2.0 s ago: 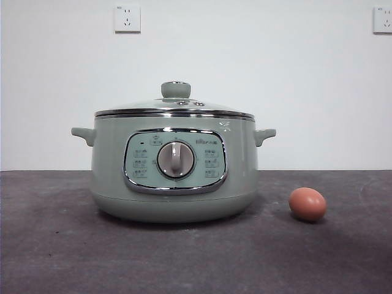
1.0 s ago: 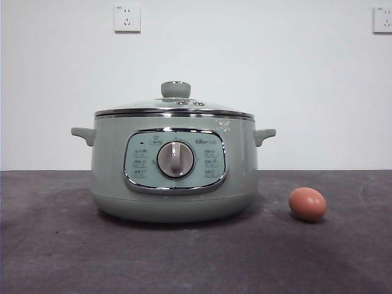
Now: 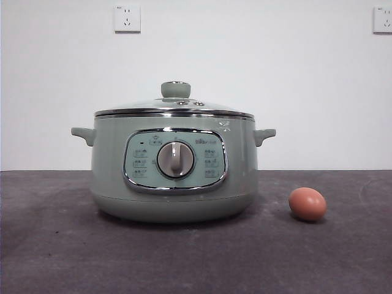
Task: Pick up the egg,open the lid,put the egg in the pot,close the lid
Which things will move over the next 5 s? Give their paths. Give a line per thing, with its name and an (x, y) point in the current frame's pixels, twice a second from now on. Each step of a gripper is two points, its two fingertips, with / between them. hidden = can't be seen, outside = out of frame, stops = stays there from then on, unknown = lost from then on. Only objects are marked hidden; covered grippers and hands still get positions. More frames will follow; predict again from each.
brown egg: (307, 204) (307, 204) (307, 204) (307, 204) (309, 204) (321, 154) (352, 52) (379, 3) (380, 5) (377, 11) (352, 20)
glass pot lid with green knob: (175, 103) (175, 103) (175, 103) (175, 103) (175, 103) (175, 103) (175, 103) (175, 103) (174, 102) (173, 101) (152, 61)
left gripper: outside outside outside outside outside outside outside (131, 56)/(172, 33) (156, 94)/(194, 84) (161, 94)/(191, 89) (140, 49)/(169, 46)
right gripper: outside outside (345, 68)/(382, 82) (290, 173)/(344, 181) (285, 202)/(326, 201) (303, 151)/(334, 149) (317, 77)/(350, 75) outside outside (364, 1)/(391, 6) (336, 9)/(367, 15)

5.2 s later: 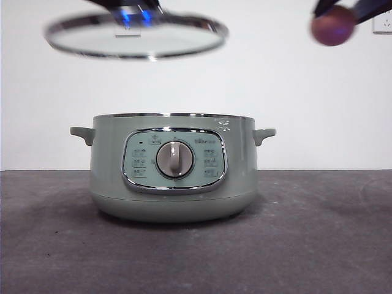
brown egg: (333, 26) (218, 62) hidden hidden hidden hidden hidden hidden hidden hidden hidden
glass pot lid with green knob: (137, 32) hidden hidden hidden hidden (123, 26) (146, 57) (177, 100) (175, 103) stops
left gripper: (124, 17)/(153, 13) outside outside outside outside (111, 6)/(140, 2) (134, 41)/(163, 38) (166, 90)/(194, 88) (164, 96)/(192, 94) (160, 97)/(195, 93) outside
right gripper: (315, 15)/(349, 22) (203, 55)/(231, 64) (162, 126)/(183, 126) (160, 166)/(185, 167) (176, 109)/(211, 109) outside outside outside outside outside outside

